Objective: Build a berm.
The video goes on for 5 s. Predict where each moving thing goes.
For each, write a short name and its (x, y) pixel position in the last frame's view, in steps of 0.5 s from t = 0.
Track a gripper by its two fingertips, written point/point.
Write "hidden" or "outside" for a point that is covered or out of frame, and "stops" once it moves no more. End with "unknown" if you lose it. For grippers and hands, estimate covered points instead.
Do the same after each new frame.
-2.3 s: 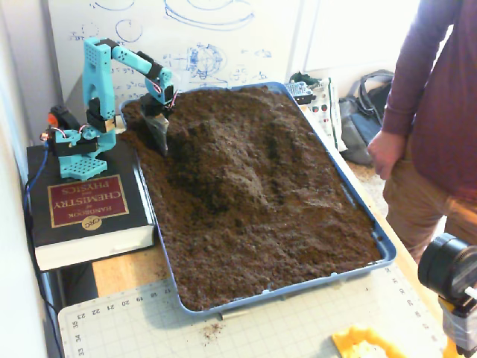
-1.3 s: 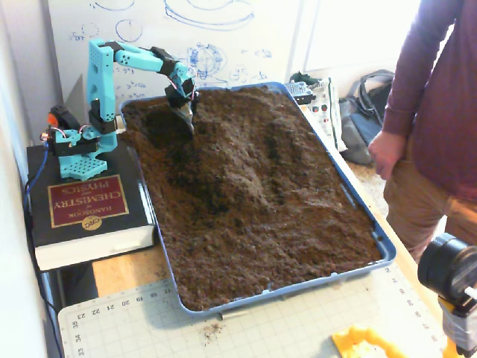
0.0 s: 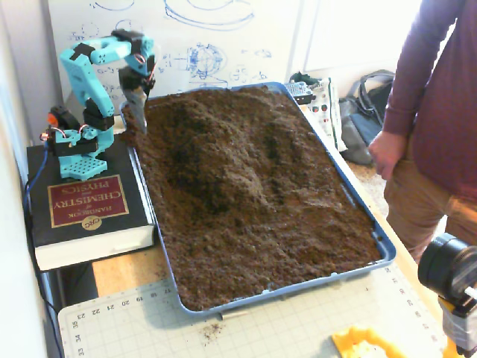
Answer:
robot gripper with scoop blade: (143, 134)/(146, 132) (148, 144)/(151, 142) (148, 149)/(151, 147) (166, 147)/(169, 145) (184, 133)/(187, 132) (198, 118)/(201, 117) (226, 108)/(229, 107) (276, 104)/(279, 104) (271, 119)/(275, 118) (266, 134)/(270, 133) (258, 141)/(261, 140)

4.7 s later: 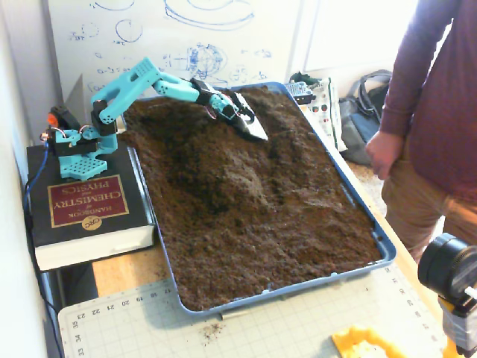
robot gripper with scoop blade: (265, 140)/(268, 139) (253, 142)/(256, 140) (241, 143)/(244, 142) (255, 139)/(258, 138) (269, 136)/(272, 134) (276, 135)/(279, 133) (252, 144)/(255, 142) (242, 146)/(245, 144) (241, 140)/(244, 139) (262, 116)/(265, 115) (259, 125)/(262, 124)

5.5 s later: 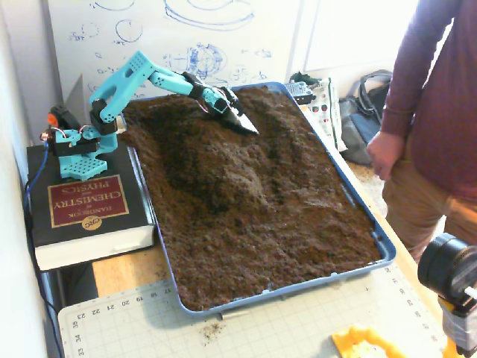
robot gripper with scoop blade: (256, 135)/(259, 133) (238, 139)/(241, 137) (235, 135)/(238, 133) (259, 146)/(262, 145) (250, 145)/(253, 144) (242, 144)/(245, 142) (239, 137)/(242, 135) (244, 129)/(247, 127) (245, 134)/(248, 133) (241, 138)/(244, 137) (232, 140)/(235, 139)

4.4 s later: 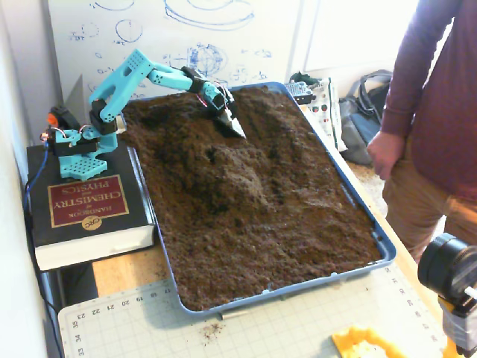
robot gripper with scoop blade: (243, 138)/(246, 136) (233, 140)/(236, 139) (227, 140)/(230, 139) (235, 128)/(238, 126) (207, 117)/(210, 116) (160, 122)/(163, 120) (155, 152)/(158, 151) (163, 165)/(166, 163) (170, 168)/(174, 165) (173, 168)/(177, 165) (184, 164)/(188, 161)

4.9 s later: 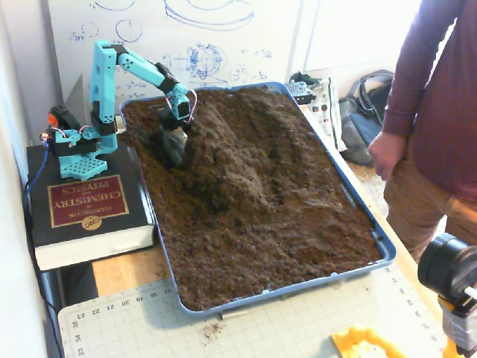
robot gripper with scoop blade: (177, 166)/(181, 163) (212, 154)/(215, 151) (188, 150)/(191, 148) (173, 149)/(176, 147) (172, 152)/(175, 150) (176, 149)/(179, 147) (178, 147)/(181, 145) (179, 146)/(182, 144) (189, 138)/(192, 136) (193, 135)/(196, 133) (198, 130)/(201, 128)

